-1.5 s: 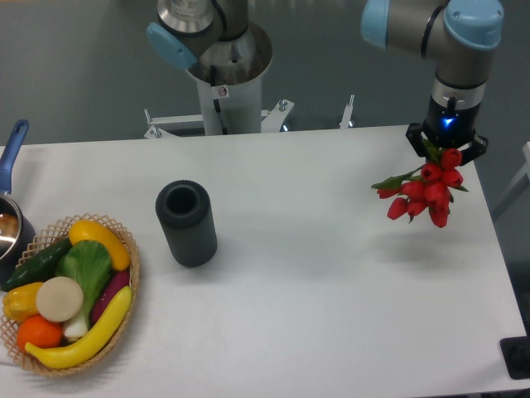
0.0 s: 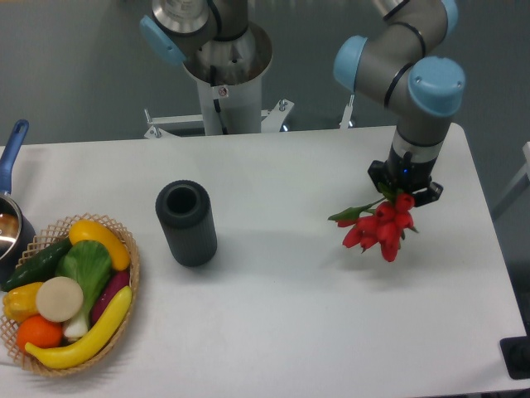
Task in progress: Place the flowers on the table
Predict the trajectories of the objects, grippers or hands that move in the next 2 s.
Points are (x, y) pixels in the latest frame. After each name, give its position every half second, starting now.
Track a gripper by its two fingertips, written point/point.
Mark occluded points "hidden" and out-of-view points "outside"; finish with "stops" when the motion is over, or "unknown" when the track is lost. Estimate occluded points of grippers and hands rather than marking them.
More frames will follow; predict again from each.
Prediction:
red tulip bouquet: (382, 224) (368, 243) (355, 263) (348, 274) (348, 274)
black robot gripper: (397, 201)/(407, 205) (375, 213)/(399, 223) (353, 225)/(392, 242) (346, 229)/(393, 248) (352, 225)/(400, 243)

